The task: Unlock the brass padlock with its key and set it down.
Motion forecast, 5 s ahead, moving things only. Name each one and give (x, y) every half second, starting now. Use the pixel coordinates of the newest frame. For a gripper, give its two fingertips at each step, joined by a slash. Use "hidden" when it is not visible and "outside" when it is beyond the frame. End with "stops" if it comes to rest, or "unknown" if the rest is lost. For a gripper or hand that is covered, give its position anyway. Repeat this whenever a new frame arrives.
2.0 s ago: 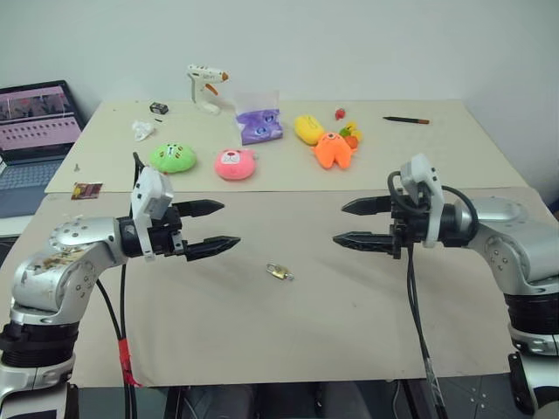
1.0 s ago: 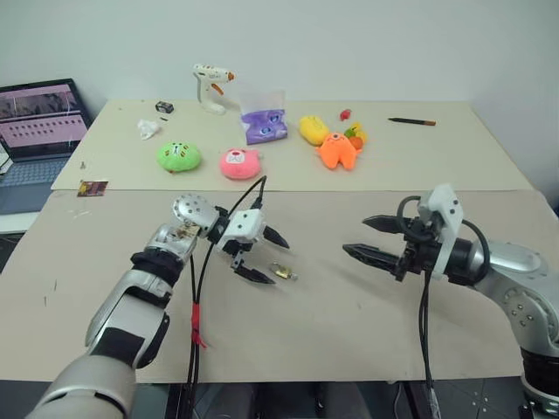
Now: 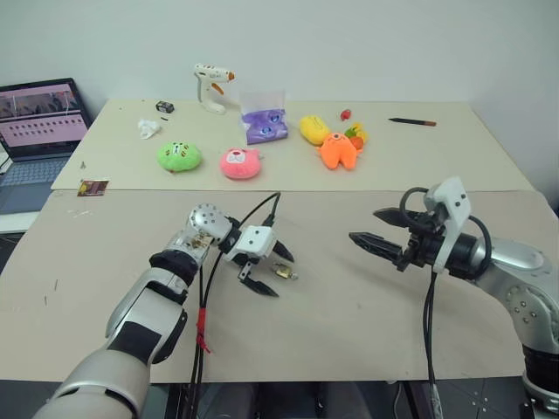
brass padlock: (282, 271) (278, 277) (295, 256) (296, 249) (294, 252) (295, 251) (297, 248) (299, 246) stops
small metal key: (293, 276) (288, 282) (308, 259) (310, 250) (309, 253) (310, 251) (311, 249) (313, 247) stops
left gripper: (294, 261)/(279, 296) (286, 273)/(279, 287) (304, 251)/(301, 264) (303, 240)/(302, 254) (300, 242)/(299, 256) (302, 241)/(300, 255) (304, 239)/(302, 253) (306, 236)/(304, 251) stops
right gripper: (372, 213)/(348, 234) (373, 214)/(348, 235) (364, 222)/(342, 240) (342, 246)/(327, 264) (328, 246)/(317, 265) (324, 244)/(316, 258) (316, 249)/(314, 253) (316, 246)/(312, 250) (318, 251)/(314, 258) (314, 244)/(311, 252) (317, 246)/(313, 254)

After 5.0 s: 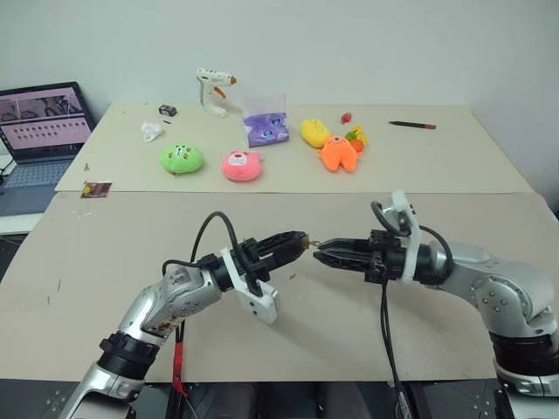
brass padlock: (300, 243) (300, 243) (300, 243) (301, 243) (302, 243) (303, 243) (303, 243) (299, 243) (293, 251) (293, 258) (293, 258)
small metal key: (314, 244) (314, 244) (314, 244) (315, 244) (315, 244) (316, 245) (316, 245) (312, 246) (307, 253) (306, 260) (305, 259)
left gripper: (306, 233)/(305, 248) (306, 233)/(305, 249) (306, 234)/(306, 249) (307, 234)/(306, 249) (308, 234)/(306, 249) (309, 234)/(308, 249) (308, 234)/(307, 249) (304, 235)/(303, 249) (299, 243)/(298, 258) (298, 250)/(296, 265) (298, 251)/(295, 266)
right gripper: (317, 246)/(313, 254) (319, 248)/(314, 255) (316, 240)/(311, 247) (315, 237)/(310, 244) (314, 238)/(311, 245) (315, 241)/(311, 247) (315, 243)/(312, 247) (311, 243)/(308, 248) (310, 258)/(303, 272) (312, 251)/(303, 266) (296, 252)/(286, 270)

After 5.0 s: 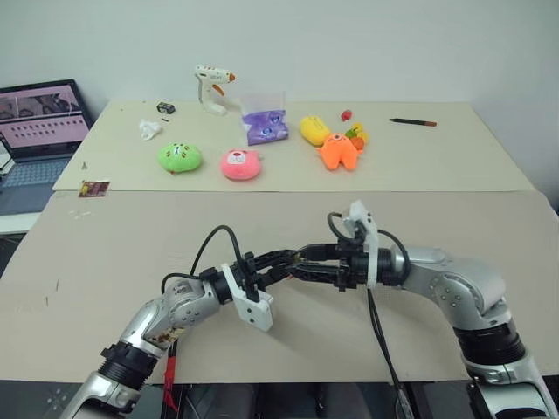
brass padlock: (293, 258) (294, 257) (294, 258) (293, 259) (295, 265) (297, 270) (301, 273) (313, 269) (309, 259) (325, 265) (307, 283)
left gripper: (298, 251)/(295, 266) (298, 250)/(296, 266) (289, 247)/(290, 268) (252, 240)/(263, 276) (269, 250)/(275, 274) (287, 260)/(288, 272) (296, 268)/(294, 272) (300, 272)/(298, 277) (299, 270)/(297, 274) (252, 248)/(252, 251) (241, 250)/(260, 294)
right gripper: (296, 252)/(286, 270) (294, 253)/(285, 268) (294, 254)/(291, 260) (295, 255)/(293, 261) (298, 260)/(296, 267) (301, 264)/(298, 272) (304, 266)/(301, 275) (314, 263)/(312, 270) (312, 253)/(310, 260) (327, 258)/(325, 265) (307, 274)/(305, 281)

